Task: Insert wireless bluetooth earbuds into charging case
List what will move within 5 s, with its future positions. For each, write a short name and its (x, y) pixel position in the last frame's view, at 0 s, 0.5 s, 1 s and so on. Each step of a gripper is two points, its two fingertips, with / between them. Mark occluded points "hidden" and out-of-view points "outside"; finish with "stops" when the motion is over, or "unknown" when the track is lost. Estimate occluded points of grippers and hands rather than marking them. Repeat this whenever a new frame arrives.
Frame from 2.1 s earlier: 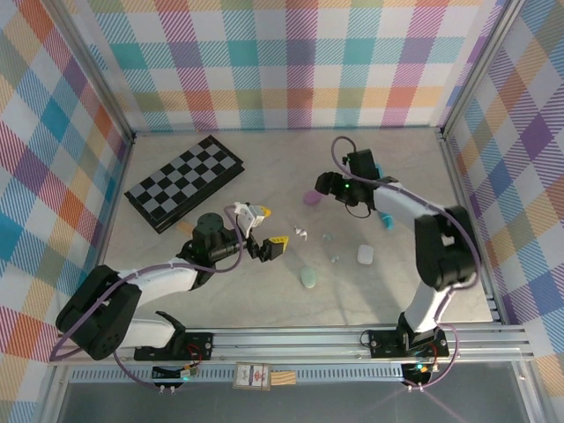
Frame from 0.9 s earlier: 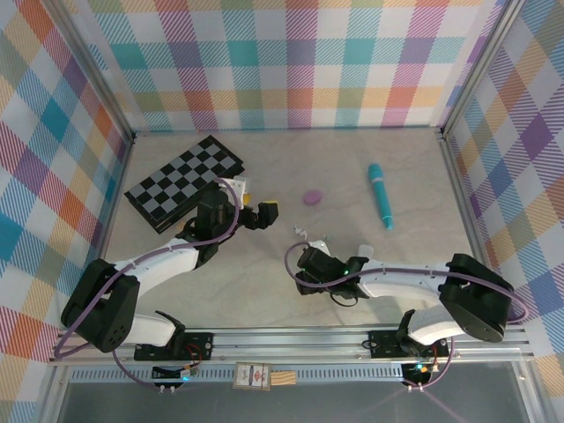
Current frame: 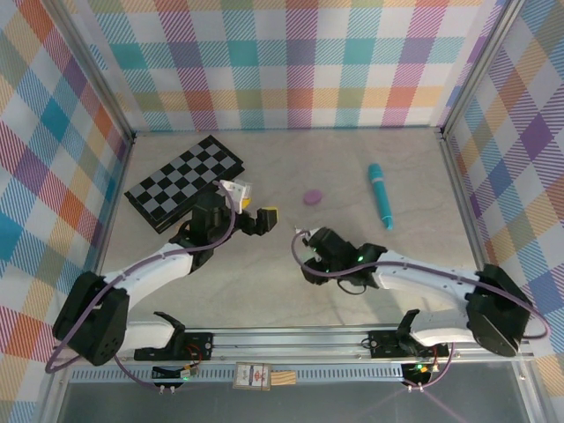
mint green charging case: hidden (302, 219) (283, 219) (281, 225) (279, 231) (279, 229) (279, 228) (280, 230) stops
robot's left gripper: (253, 197)/(277, 209) (260, 202)/(277, 227) (277, 220)/(283, 247) (280, 226)/(283, 247) (281, 229)/(283, 244) (282, 232)/(283, 242) (281, 226)/(283, 238) (282, 230)/(283, 241) stops
robot's right gripper: (309, 266)/(316, 262) (306, 226)/(310, 218) (290, 225)/(292, 217) (288, 233)/(288, 225) (288, 238)/(288, 229) (289, 239)/(289, 231) (290, 232)/(292, 217) (291, 223)/(295, 204) (292, 236)/(292, 212) (289, 245)/(287, 222) (288, 246)/(287, 233)

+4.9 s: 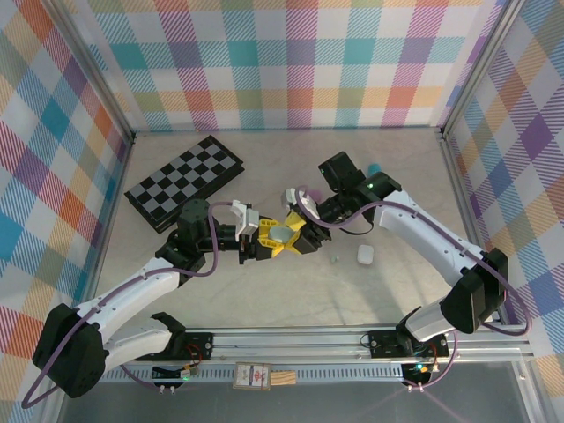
robot's right gripper: (288, 246)/(285, 230) (290, 247)/(288, 231) (290, 246)/(288, 232) (289, 244)/(288, 232) (291, 240)/(290, 228) (291, 237)/(290, 226) stops

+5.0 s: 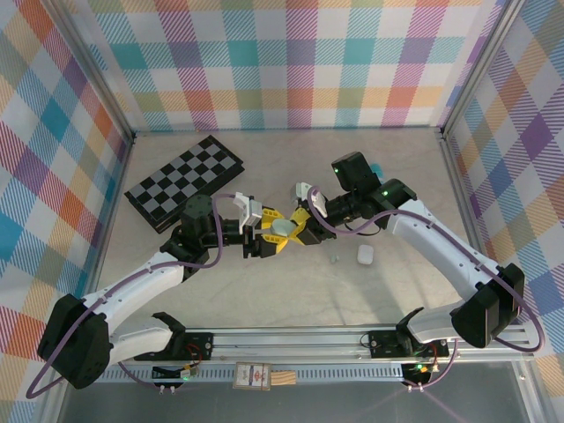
mint green charging case: (284, 227) (284, 227) (285, 227) (284, 227) (284, 227) (284, 227) (285, 224) (285, 220) (283, 216) stops
robot's right gripper: (292, 234)/(292, 223) (293, 234)/(293, 223) (293, 233)/(293, 222) (293, 233)/(293, 223) (293, 234)/(293, 222) (294, 229)/(297, 208) (296, 216)/(305, 189) (315, 212)/(329, 184) (335, 206)/(353, 209) (323, 239)/(340, 242) (324, 252)/(340, 254)

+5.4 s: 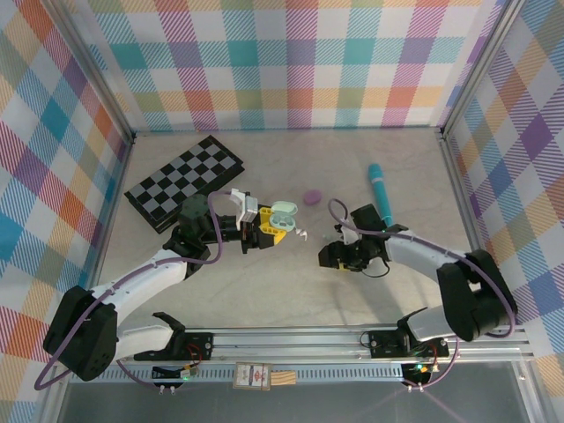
robot's left gripper: (285, 219)/(285, 230) (285, 219)/(285, 231) (285, 219)/(285, 231) (285, 219)/(285, 231) (285, 219)/(286, 231) (286, 220)/(287, 231) (287, 220)/(288, 231) (287, 220)/(289, 231) (287, 219)/(288, 230) (288, 218)/(291, 228) (289, 212)/(293, 221)
robot's right gripper: (322, 262)/(337, 264) (324, 252)/(338, 254) (323, 258)/(333, 259) (326, 260)/(331, 261) (333, 256)/(337, 256) (354, 239)/(359, 240) (354, 238)/(359, 239) (349, 234)/(354, 235) (346, 233)/(350, 234) (344, 229)/(349, 230) (322, 217)/(327, 218)

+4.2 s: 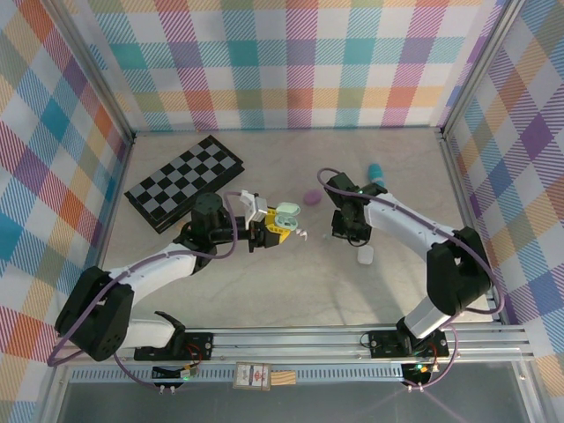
mint green earbud: hidden hidden (315, 226) (322, 244) (322, 255) (323, 258) (319, 238) (305, 213) (297, 216) (294, 217) hidden
robot's left gripper: (288, 219)/(289, 230) (288, 214)/(292, 224) (289, 211)/(293, 220) (284, 210)/(288, 219) (280, 210)/(285, 219) (280, 211)/(285, 220) (282, 214)/(287, 224) (290, 216)/(294, 226) (294, 212)/(298, 222) stops
robot's right gripper: (347, 232)/(351, 233) (336, 224)/(340, 224) (318, 214)/(323, 215) (326, 241)/(331, 242) (322, 254)/(330, 255) (324, 255)/(329, 256) (320, 225)/(325, 225) (301, 198)/(306, 198) (294, 206)/(299, 206) (292, 206)/(297, 206) (288, 208)/(298, 207)

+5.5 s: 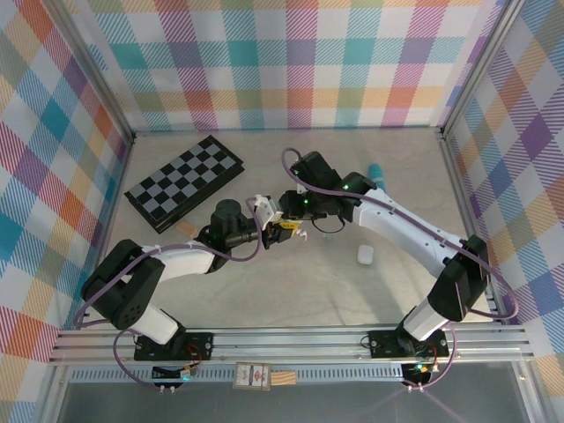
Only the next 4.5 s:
robot's right gripper: (284, 208)/(294, 207) (294, 210)/(306, 209) (338, 213)/(349, 216) (330, 226)/(341, 229) (328, 232)/(337, 235) (321, 227)/(330, 230) (304, 209)/(310, 208) (284, 211)/(287, 210) (282, 214)/(286, 213) (284, 213)/(290, 212)

